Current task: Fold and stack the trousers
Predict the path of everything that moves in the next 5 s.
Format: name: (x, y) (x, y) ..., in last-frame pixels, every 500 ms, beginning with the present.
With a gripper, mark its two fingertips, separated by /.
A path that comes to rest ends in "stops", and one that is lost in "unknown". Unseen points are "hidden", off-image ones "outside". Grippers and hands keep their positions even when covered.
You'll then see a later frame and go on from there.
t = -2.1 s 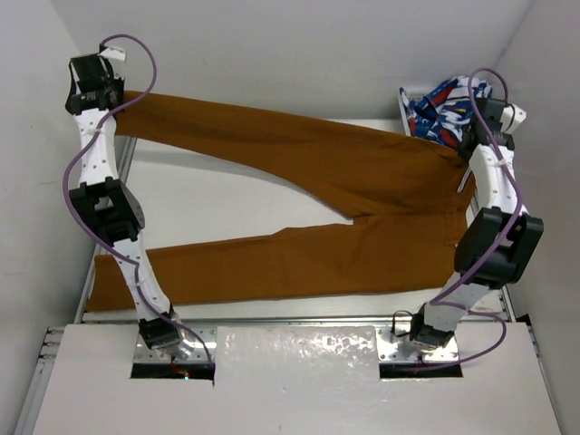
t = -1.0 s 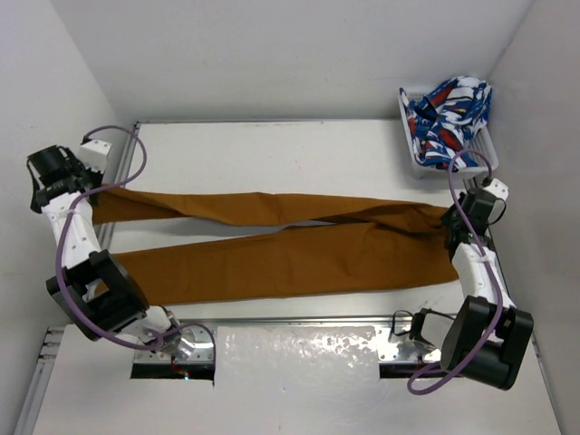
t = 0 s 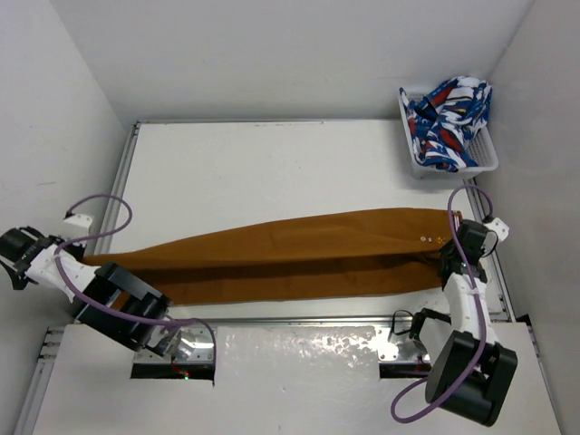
brown trousers: (292, 260) (282, 252) (292, 259) stops
robot's left gripper: (74, 269)/(74, 269) (63, 226)/(63, 226) (82, 283)/(82, 283) (76, 325)/(89, 335) (64, 289)/(76, 295) (85, 293)/(98, 291) (85, 293)/(95, 289) (101, 290)/(101, 290) (89, 277)/(89, 277) (88, 266)/(88, 266) (82, 246)/(93, 245)
robot's right gripper: (454, 249)/(454, 249) (457, 229)/(457, 229) (454, 252)/(455, 252) (467, 256)/(486, 279) (466, 215)/(478, 224) (420, 239)/(429, 243) (415, 244)/(423, 247) (415, 243)/(422, 246) (416, 245)/(423, 247) (417, 245)/(424, 248) (422, 218)/(437, 221)

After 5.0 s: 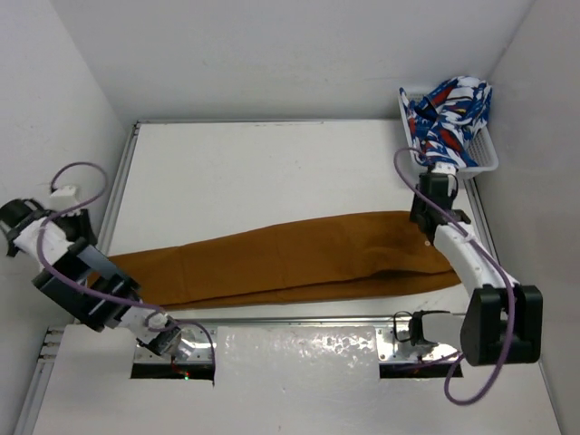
brown trousers: (292, 262) (292, 261) (288, 229) (293, 225) (294, 225) (294, 225) (295, 229) (295, 243) (295, 243) (295, 242) (295, 217)
robot's left gripper: (87, 243)/(97, 242) (134, 294)/(142, 295) (133, 240)/(141, 241) (121, 212)/(133, 213) (117, 231)/(129, 232) (121, 240)/(133, 241) (119, 236)/(128, 236) (115, 235)/(123, 235) (108, 207)/(120, 208) (148, 220)/(159, 221) (141, 207)/(152, 207)
robot's right gripper: (420, 214)/(434, 216) (350, 247)/(356, 245) (346, 213)/(355, 212) (408, 215)/(427, 230) (409, 235)/(421, 253) (422, 242)/(422, 242) (437, 224)/(437, 224) (425, 277)/(425, 277) (430, 255)/(452, 269) (421, 261)/(421, 261) (424, 221)/(424, 221)

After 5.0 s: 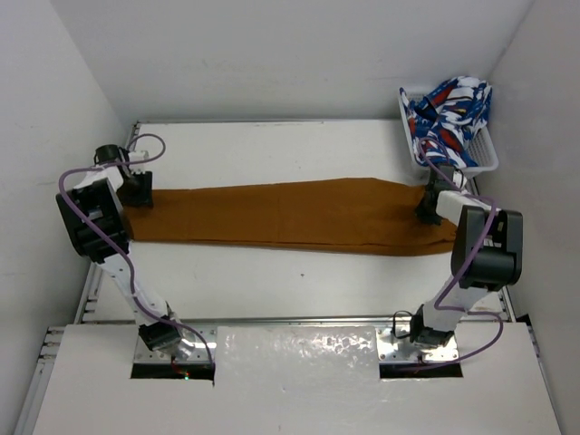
brown trousers: (295, 217) (293, 217) (292, 217) (285, 216) (255, 207) (260, 203) (271, 206) (282, 210) (283, 212) (281, 211) (277, 211)
robot's left gripper: (141, 206)/(151, 206) (79, 223)/(95, 217) (109, 232)/(119, 226) (115, 233)/(116, 232) (61, 171)/(63, 170) (170, 138)/(171, 138) (239, 172)/(239, 172) (273, 188)/(274, 188) (280, 181)/(296, 194) (163, 194)/(183, 190) (185, 209)/(194, 208)
robot's right gripper: (425, 219)/(425, 219) (427, 213)/(427, 213) (426, 213)/(427, 213) (426, 212)/(427, 212) (431, 205)/(434, 206) (412, 219)/(416, 220) (390, 227)/(394, 228) (389, 223)/(394, 225) (392, 209)/(402, 212) (380, 200)/(396, 203) (385, 231)/(401, 235)

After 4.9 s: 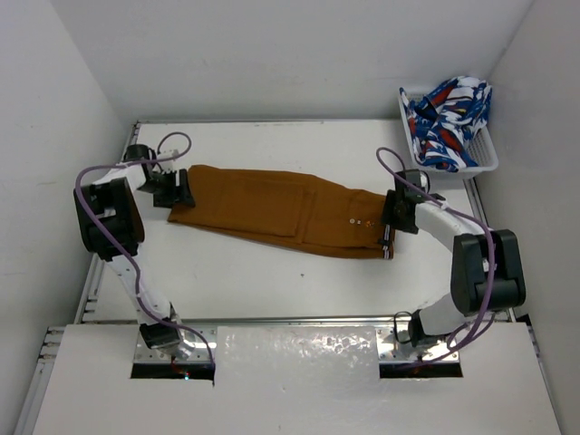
brown trousers: (280, 211) (266, 209) (253, 201) (260, 203) (275, 206) (280, 208) (265, 199) (239, 213) (228, 217) (248, 192) (263, 216)
robot's left gripper: (181, 208)/(195, 206) (190, 213)/(190, 213) (152, 148)/(152, 149) (260, 179)/(260, 179) (299, 193)/(300, 193) (310, 203)/(310, 203) (227, 151)/(227, 151) (141, 204)/(141, 204) (128, 223)/(128, 223) (158, 172)/(159, 172) (164, 243)/(165, 243)
robot's right gripper: (385, 225)/(401, 229) (383, 232)/(398, 236) (377, 228)/(393, 232) (347, 221)/(361, 225) (333, 208)/(345, 212) (333, 209)/(344, 213) (334, 211)/(351, 217) (325, 217)/(347, 224) (329, 228)/(330, 228) (360, 195)/(361, 195) (374, 235)/(379, 238)

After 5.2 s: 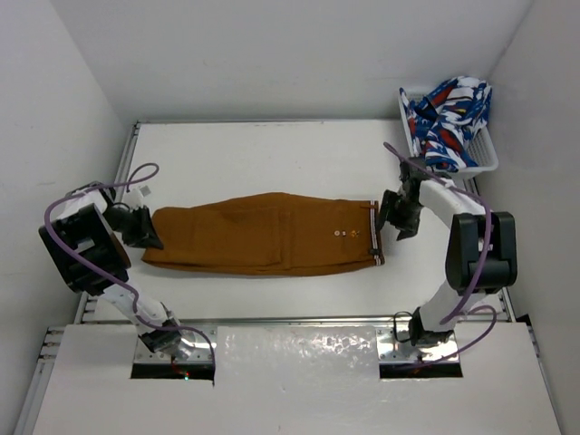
brown trousers: (266, 236) (256, 235) (274, 224) (296, 236) (299, 241) (307, 239) (306, 236) (308, 235) (311, 234) (314, 231) (313, 229)
robot's left gripper: (162, 248)/(163, 248) (154, 230)/(154, 230) (223, 177)/(223, 177) (313, 231)/(313, 231) (326, 247)/(326, 248) (338, 231)/(344, 249) (281, 167)/(284, 173) (248, 179)/(251, 196) (259, 200)/(259, 200) (262, 192)/(262, 192) (244, 162)/(258, 172)
robot's right gripper: (377, 232)/(395, 238) (317, 197)/(321, 196) (297, 231)/(297, 231) (333, 208)/(335, 209) (359, 222)/(362, 223) (361, 225)/(365, 226) (359, 217)/(377, 222) (342, 245)/(359, 251) (346, 253)/(348, 254) (355, 248)/(355, 248) (363, 243)/(377, 246)

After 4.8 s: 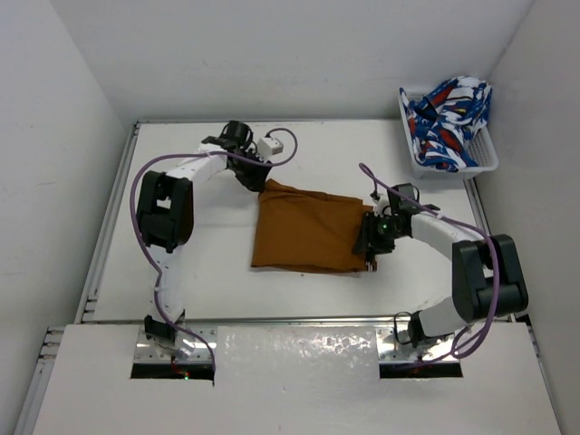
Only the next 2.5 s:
brown trousers: (313, 229) (313, 229) (314, 230) (355, 236) (367, 237) (367, 237)
robot's left gripper: (258, 185)/(263, 189) (241, 155)/(256, 164) (237, 200)/(254, 207) (234, 194)/(252, 202) (230, 193)/(248, 201) (197, 196)/(217, 201)
robot's right gripper: (354, 252)/(364, 254) (364, 237)/(383, 240) (366, 247)/(367, 247) (408, 247)/(408, 247) (422, 225)/(447, 232) (465, 211)/(497, 228)

